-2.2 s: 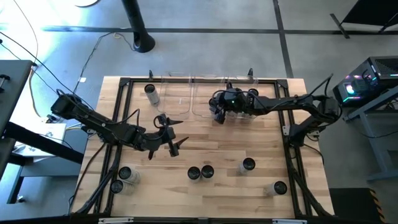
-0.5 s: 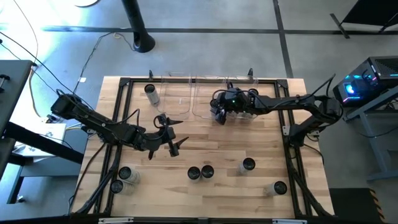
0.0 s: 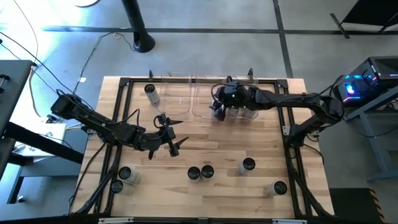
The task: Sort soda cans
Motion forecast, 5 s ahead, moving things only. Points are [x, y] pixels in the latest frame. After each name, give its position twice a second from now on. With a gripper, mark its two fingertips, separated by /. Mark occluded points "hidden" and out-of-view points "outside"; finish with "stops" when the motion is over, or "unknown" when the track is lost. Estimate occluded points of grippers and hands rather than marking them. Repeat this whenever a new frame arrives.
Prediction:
silver can with dark top: [247, 166] [247, 166] [247, 165] [246, 165] [239, 159] [230, 154] [226, 151] [224, 149] [221, 145] [214, 134] [207, 123]
robot's left gripper: [183, 122]/[189, 136] [183, 122]/[189, 136] [188, 125]/[192, 140] [199, 130]/[201, 145] [199, 130]/[201, 146] [201, 132]/[202, 148] [205, 135]/[205, 151] [211, 136]/[211, 152] [224, 136]/[224, 151] [224, 137]/[225, 151] [221, 134]/[221, 144]
robot's right gripper: [209, 107]/[214, 96] [229, 149]/[227, 134] [254, 182]/[255, 168] [253, 171]/[256, 158] [245, 157]/[248, 144] [236, 150]/[239, 138] [219, 133]/[224, 122] [232, 138]/[238, 126] [229, 155]/[232, 143] [223, 153]/[227, 141] [231, 155]/[235, 143]

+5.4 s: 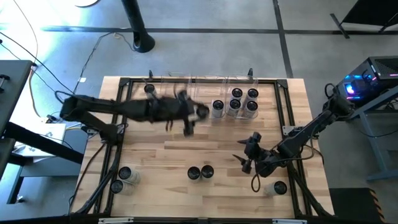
silver can with dark top: [202, 114] [204, 109] [205, 106] [206, 110] stops
silver can with dark top: [152, 94] [152, 94] [152, 94] [152, 94] [152, 94] [152, 94] [152, 94] [151, 95] [164, 95] [185, 96] [207, 96]
robot's left gripper: [203, 103]/[206, 115] [207, 89]/[209, 98] [205, 100]/[208, 108] [207, 103]/[209, 114] [195, 90]/[200, 103] [152, 83]/[162, 90] [145, 84]/[156, 89] [148, 88]/[158, 93] [148, 81]/[156, 86] [195, 75]/[199, 83] [216, 84]/[220, 92]

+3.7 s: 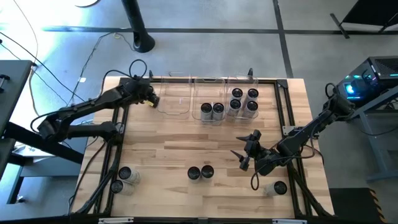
silver can with dark top: [151, 95] [172, 95] [194, 96] [215, 96] stops
robot's left gripper: [148, 90]/[155, 94] [162, 78]/[168, 85] [210, 74]/[215, 82] [217, 88]/[221, 96] [217, 90]/[222, 100] [217, 85]/[222, 96] [228, 109]/[227, 126] [187, 110]/[193, 125] [165, 121]/[169, 138] [141, 147]/[147, 160] [124, 157]/[135, 166]

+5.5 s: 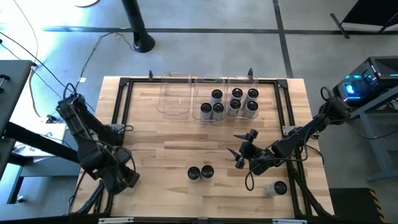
silver can with dark top: hidden hidden hidden hidden [193, 88] hidden hidden [201, 85] [206, 95] [209, 99] [210, 101]
robot's left gripper: [119, 171]/[132, 178] [120, 168]/[132, 176] [126, 166]/[133, 174] [138, 145]/[144, 155] [174, 90]/[176, 100] [190, 77]/[190, 87] [189, 79]/[189, 89] [194, 75]/[194, 86] [202, 86]/[200, 96] [206, 91]/[203, 101] [210, 91]/[207, 102]

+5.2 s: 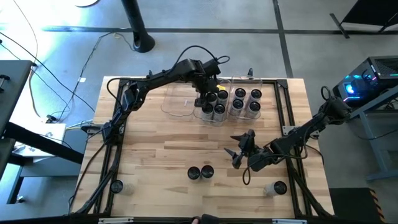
robot's left gripper: [210, 91]/[208, 102] [205, 86]/[203, 99] [193, 89]/[193, 101] [171, 91]/[177, 102] [175, 101]/[180, 112] [179, 108]/[183, 120] [179, 110]/[183, 123] [179, 110]/[183, 122] [178, 109]/[183, 121] [169, 111]/[175, 121] [170, 112]/[177, 122]
robot's right gripper: [224, 148]/[230, 137] [225, 148]/[231, 137] [231, 153]/[237, 140] [245, 112]/[251, 104] [264, 77]/[269, 75] [264, 76]/[268, 75] [260, 79]/[263, 78] [254, 75]/[257, 75] [258, 73]/[262, 73] [259, 80]/[262, 79] [254, 80]/[257, 79]

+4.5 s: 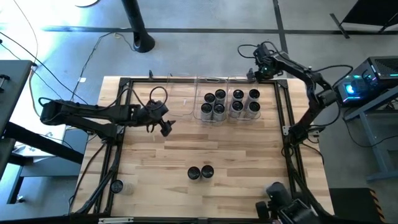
silver can with dark top: [194, 175] [194, 175] [194, 175] [194, 175] [195, 179] [196, 180] [196, 179] [196, 175] [197, 175] [191, 168] [184, 152]
robot's left gripper: [169, 111]/[175, 121] [170, 112]/[177, 122] [172, 113]/[178, 124] [180, 138]/[183, 153] [189, 159]/[189, 174] [183, 172]/[182, 187] [192, 172]/[191, 187] [198, 165]/[198, 180] [201, 167]/[201, 181] [199, 170]/[199, 182] [182, 129]/[182, 142]
robot's right gripper: [259, 80]/[262, 79] [254, 80]/[257, 79] [261, 71]/[264, 70] [251, 89]/[254, 86] [245, 133]/[245, 128] [237, 139]/[237, 135] [230, 143]/[230, 139] [226, 159]/[224, 154] [218, 169]/[214, 157] [221, 178]/[217, 166] [223, 177]/[219, 165]

